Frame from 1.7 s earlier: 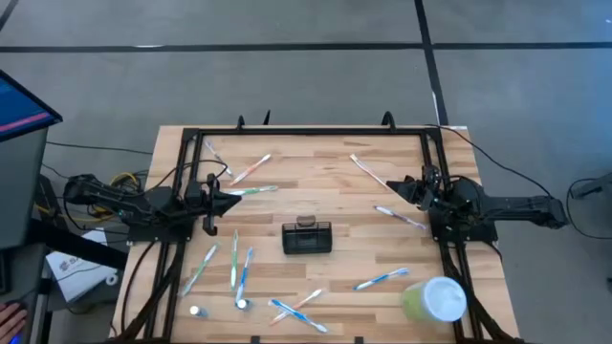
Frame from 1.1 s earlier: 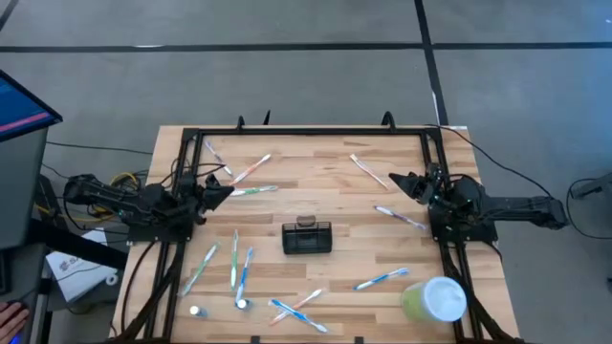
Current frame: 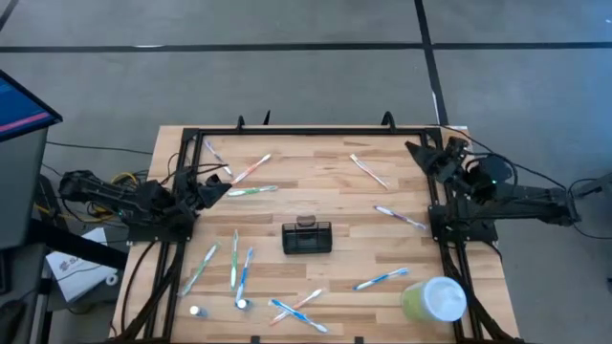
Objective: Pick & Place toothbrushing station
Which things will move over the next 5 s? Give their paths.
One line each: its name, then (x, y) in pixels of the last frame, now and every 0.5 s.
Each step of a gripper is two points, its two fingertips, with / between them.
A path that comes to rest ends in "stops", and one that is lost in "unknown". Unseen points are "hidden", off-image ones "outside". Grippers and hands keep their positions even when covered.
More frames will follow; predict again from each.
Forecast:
robot's left gripper: (233, 187)/(233, 187) (254, 204)/(254, 204) (269, 225)/(269, 225) (281, 238)/(281, 238) (286, 255)/(286, 256) (269, 275)/(269, 275) (259, 309)/(259, 309) (240, 313)/(240, 313) (230, 318)/(230, 318) (240, 310)/(240, 310) (238, 312)/(238, 313)
robot's right gripper: (402, 144)/(402, 144) (376, 157)/(376, 157) (360, 170)/(360, 170) (349, 209)/(349, 209) (339, 232)/(339, 232) (340, 239)/(340, 239) (340, 235)/(340, 235) (339, 233)/(339, 233) stops

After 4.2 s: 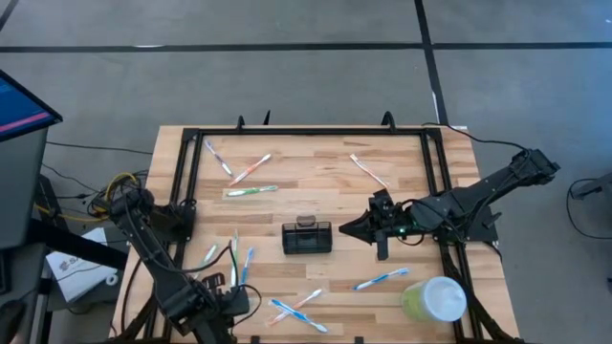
robot's left gripper: (232, 317)/(232, 317) (234, 314)/(234, 315) (241, 310)/(242, 310) (241, 308)/(246, 316) (220, 317)/(225, 326) (236, 317)/(238, 322) (235, 320)/(238, 325) (236, 316)/(240, 322) (233, 307)/(238, 315) (235, 303)/(242, 314) (237, 301)/(244, 311)
robot's right gripper: (339, 230)/(339, 230) (339, 230)/(339, 230) (339, 230)/(339, 230) (339, 230)/(339, 230) (337, 224)/(337, 224) (335, 217)/(335, 217) (333, 208)/(333, 208) stops

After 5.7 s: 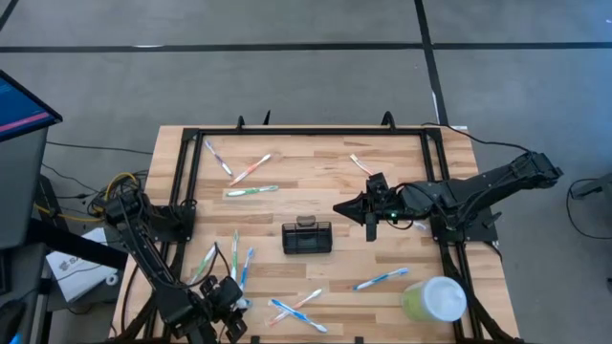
small teal toothpaste tube: (244, 305) (244, 305) (244, 305) (245, 305) (246, 306) (259, 283) (282, 245) (301, 226) (307, 233) stops
robot's left gripper: (239, 299)/(245, 309) (238, 298)/(245, 308) (239, 296)/(246, 306) (240, 298)/(246, 307) (242, 301)/(246, 305) (256, 281)/(260, 286) (279, 232)/(282, 237) (301, 219)/(302, 225) (309, 225)/(308, 231) (310, 223)/(310, 229) (309, 231)/(310, 237)
robot's right gripper: (333, 209)/(333, 209) (333, 209)/(333, 209) (333, 209)/(333, 209) (333, 209)/(333, 209) (333, 209)/(333, 209) (333, 209)/(333, 209) (336, 217)/(336, 217) (346, 215)/(346, 215) (354, 205)/(354, 205) (353, 203)/(353, 203) (353, 199)/(353, 199)

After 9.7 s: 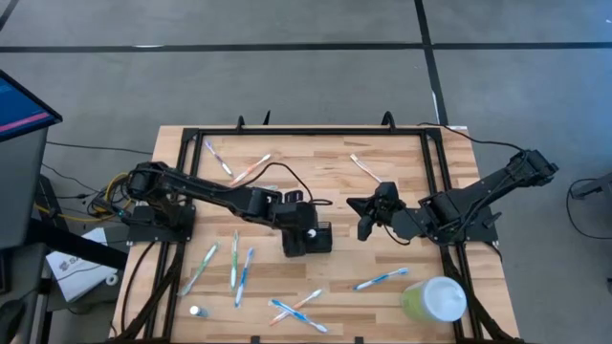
robot's left gripper: (310, 221)/(310, 233) (307, 223)/(308, 235) (298, 217)/(299, 229) (287, 231)/(287, 243) (262, 267)/(263, 280) (229, 302)/(227, 317) (190, 309)/(182, 324) (192, 305)/(183, 318) (194, 308)/(185, 320) (196, 308)/(187, 319) (191, 306)/(184, 319)
robot's right gripper: (347, 200)/(347, 200) (347, 199)/(347, 199) (347, 198)/(347, 198) (345, 199)/(345, 199) (345, 215)/(345, 215) (347, 227)/(347, 227) (344, 214)/(344, 214) (343, 207)/(343, 207) stops

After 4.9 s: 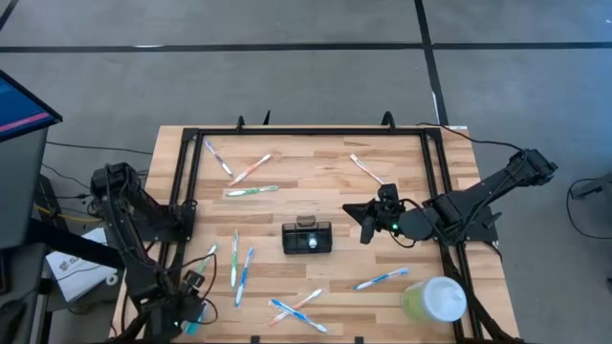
robot's left gripper: (191, 306)/(184, 319) (192, 305)/(194, 317) (186, 307)/(197, 318) (190, 315)/(201, 326) (189, 313)/(200, 324) (206, 307)/(212, 315) (189, 313)/(198, 325) (182, 321)/(193, 332) (187, 324)/(195, 332) (191, 324)/(197, 330) (207, 317)/(213, 322)
robot's right gripper: (343, 206)/(343, 206) (343, 205)/(343, 205) (341, 213)/(341, 213) (340, 217)/(340, 217) stops

